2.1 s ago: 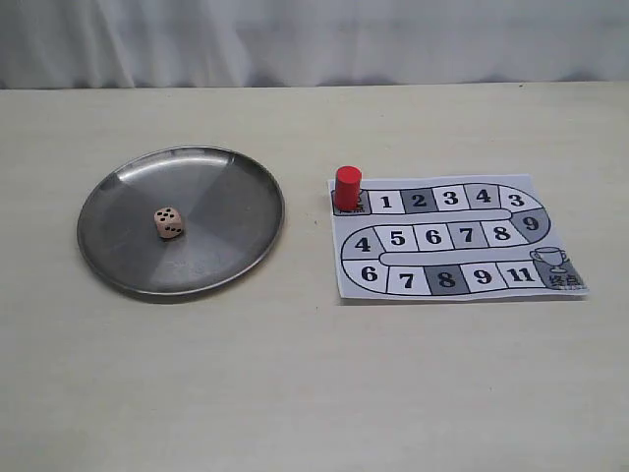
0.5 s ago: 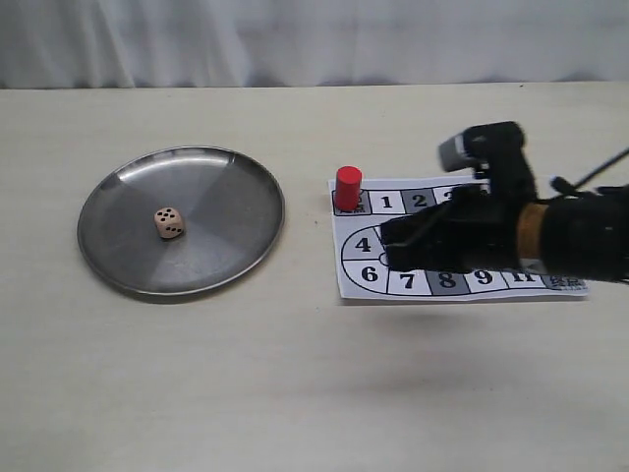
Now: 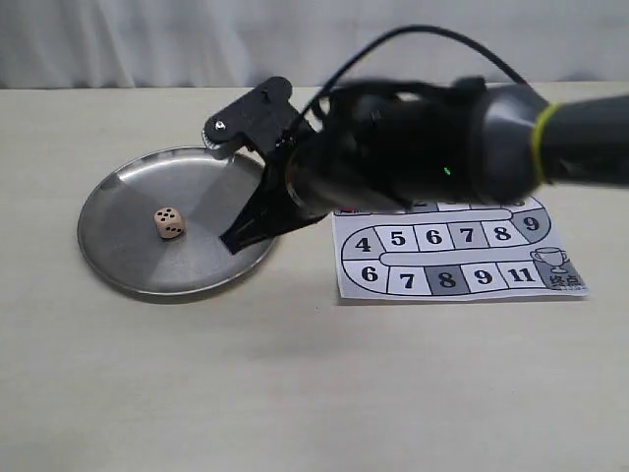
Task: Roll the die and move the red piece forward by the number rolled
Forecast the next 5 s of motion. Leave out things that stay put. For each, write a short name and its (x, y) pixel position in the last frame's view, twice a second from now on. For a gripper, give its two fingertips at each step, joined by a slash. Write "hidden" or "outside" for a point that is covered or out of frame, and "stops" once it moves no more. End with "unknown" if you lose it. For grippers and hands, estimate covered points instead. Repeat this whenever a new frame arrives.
wooden die: (169, 223) (169, 223) (169, 223) hidden hidden hidden (432, 257) stops
robot's right gripper: (277, 203)/(280, 200) (159, 213)/(192, 195) (138, 229)/(190, 197) (149, 233)/(184, 211) (213, 135)/(241, 123) (414, 181)/(442, 173) (402, 220)/(446, 207) (415, 148)/(458, 135) (469, 259)/(472, 257) (464, 272)/(467, 271) (435, 184)/(441, 182)

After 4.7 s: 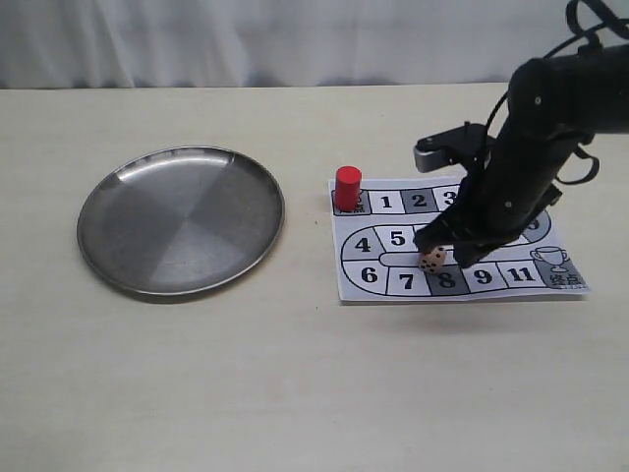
red cylinder piece: (347, 188) (347, 188) (347, 188) (350, 188) (352, 172) (373, 154) (394, 154) (411, 173) (450, 160) (460, 175) (492, 135)
robot's right gripper: (463, 261)/(466, 260) (394, 160)/(429, 149) (338, 155)/(388, 137) (328, 182)/(374, 165) (335, 181)/(360, 171) (362, 125)/(390, 117) (364, 191)/(389, 182) (405, 183)/(431, 173) (427, 139)/(456, 127) (440, 191)/(467, 181) (479, 113)/(511, 104)

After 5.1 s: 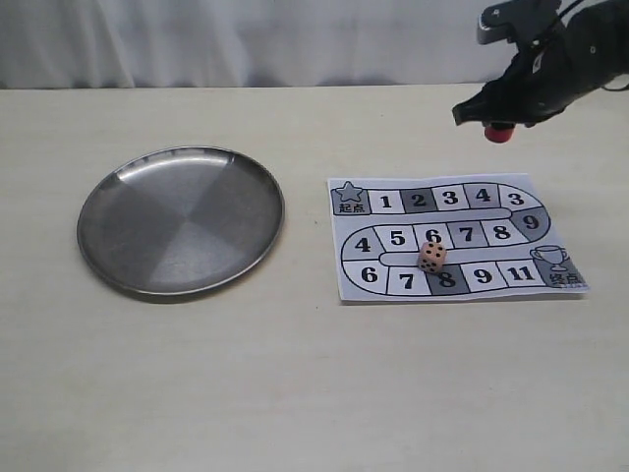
red cylinder piece: (501, 122) (482, 183) stops
robot's right gripper: (483, 116)/(515, 107) (464, 190)/(492, 183) (466, 192)/(494, 184) (473, 119)/(550, 108) outside outside outside outside stops

